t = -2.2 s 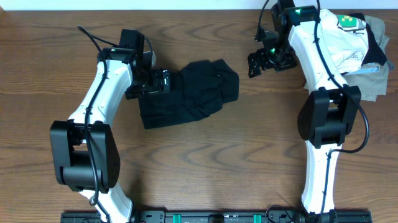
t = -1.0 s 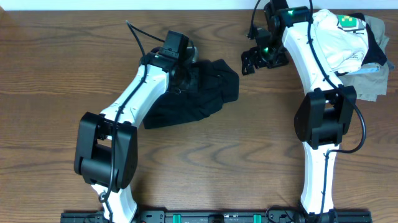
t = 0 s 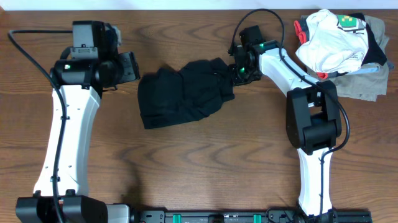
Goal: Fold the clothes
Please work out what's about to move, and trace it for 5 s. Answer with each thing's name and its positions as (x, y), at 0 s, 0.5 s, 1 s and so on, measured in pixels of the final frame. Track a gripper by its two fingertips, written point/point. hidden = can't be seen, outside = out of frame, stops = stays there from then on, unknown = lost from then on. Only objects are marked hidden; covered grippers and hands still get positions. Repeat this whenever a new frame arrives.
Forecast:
black garment: (186, 94) (186, 94) (186, 94) (186, 94) (200, 90) (216, 86) (223, 83) (207, 85) (194, 88) (184, 92) (184, 94)
robot's left gripper: (118, 69)/(137, 65) (108, 70)/(126, 66) (108, 74)/(127, 69) (105, 76)/(124, 72) (105, 77)/(124, 73) (105, 78)/(124, 73) (105, 78)/(124, 74) (106, 79)/(125, 75) (106, 77)/(125, 73) (93, 75)/(112, 71) (86, 76)/(105, 71)
robot's right gripper: (232, 82)/(232, 82) (249, 72)/(256, 72) (224, 73)/(236, 71) (223, 74)/(234, 72) (225, 79)/(225, 79) (260, 74)/(260, 74) (269, 53)/(269, 53) (191, 64)/(191, 64) (170, 92)/(170, 92) (169, 114)/(169, 114) (178, 119)/(187, 116)

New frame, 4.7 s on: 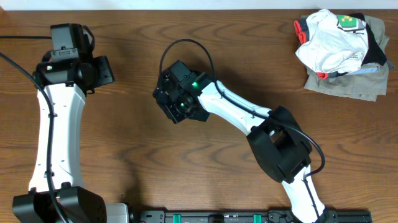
black garment: (183, 94) (185, 94) (185, 95) (184, 96) (178, 98) stops
robot's left gripper: (87, 76)/(107, 71) (86, 75)/(105, 70) (73, 75)/(91, 68) (60, 80)/(79, 70) (57, 80)/(75, 71) (66, 78)/(85, 70) (114, 78)/(131, 81) (141, 85)/(154, 92) (152, 85)/(163, 95) (160, 92)/(161, 93) (153, 89)/(153, 90)
robot's right gripper: (172, 117)/(173, 117) (176, 119)/(189, 114) (169, 92)/(182, 82) (168, 88)/(170, 87) (150, 103)/(152, 101) (159, 94)/(178, 80) (174, 88)/(190, 82) (179, 86)/(194, 82) (181, 85)/(194, 81) (187, 83)/(188, 82) (201, 88)/(201, 88)

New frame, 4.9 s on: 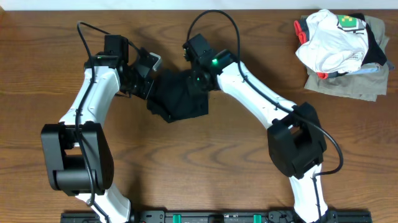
black garment: (178, 95) (181, 102) (182, 102) (183, 102) (183, 97) (183, 97) (184, 97) (184, 97) (182, 97) (180, 98) (183, 92)
robot's left gripper: (155, 88)/(155, 89) (151, 102)/(151, 102) (152, 117)/(153, 118) (136, 115)/(161, 118) (114, 101)/(141, 99) (120, 105)/(146, 102) (129, 124)/(155, 119) (109, 110)/(139, 102) (101, 107)/(131, 98) stops
robot's right gripper: (196, 87)/(196, 87) (211, 98)/(211, 98) (210, 102)/(210, 102) (208, 87)/(221, 84) (206, 75)/(220, 72) (210, 79)/(224, 76) (210, 80)/(224, 78) (193, 83)/(211, 81) (165, 98)/(189, 100) (179, 111)/(194, 114) (194, 94)/(212, 98)

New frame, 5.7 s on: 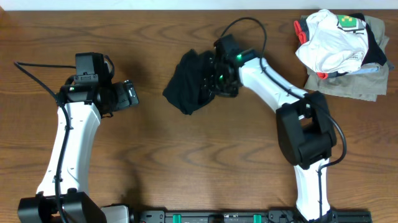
black garment: (191, 82) (185, 81) (205, 77) (230, 63) (264, 34) (316, 26) (325, 29) (334, 22) (346, 12) (339, 11) (331, 30)
robot's right gripper: (199, 92)/(217, 95) (194, 94)/(203, 96) (209, 91)/(211, 91) (243, 66)/(244, 66) (271, 31)/(273, 30) (330, 28)/(332, 27) (332, 34)/(333, 34) (348, 23)/(349, 23) (356, 13)/(357, 14) (346, 17)/(347, 18) (324, 47)/(327, 49)

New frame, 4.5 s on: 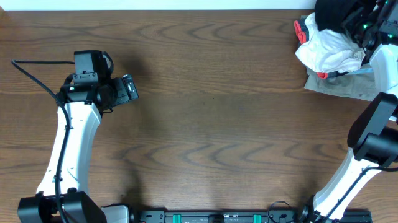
black garment: (339, 11) (332, 30) (333, 30) (335, 31) (330, 34) (328, 35) (330, 38) stops
robot's right gripper: (345, 19)/(346, 20) (323, 47)/(326, 50) (332, 28)/(343, 34) outside (323, 23)/(347, 23) (320, 25)/(345, 26) (332, 12)/(362, 12) outside (285, 7)/(307, 4) (278, 12)/(300, 13) (292, 22)/(331, 22)

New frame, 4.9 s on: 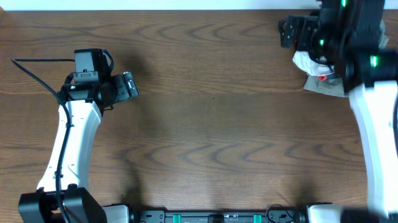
robot's left gripper: (103, 94)/(132, 84) (103, 94)/(132, 84) (103, 94)/(132, 84) (103, 94)/(132, 84) (103, 94)/(132, 84) (103, 94)/(132, 84) (103, 94)/(132, 84) (103, 94)/(132, 84) (99, 90)/(129, 81) (101, 119)/(131, 112) (102, 128)/(132, 122)
robot's right gripper: (280, 24)/(315, 24) (291, 79)/(326, 78) (287, 117)/(320, 116) (285, 125)/(317, 124) (287, 125)/(320, 122) stops

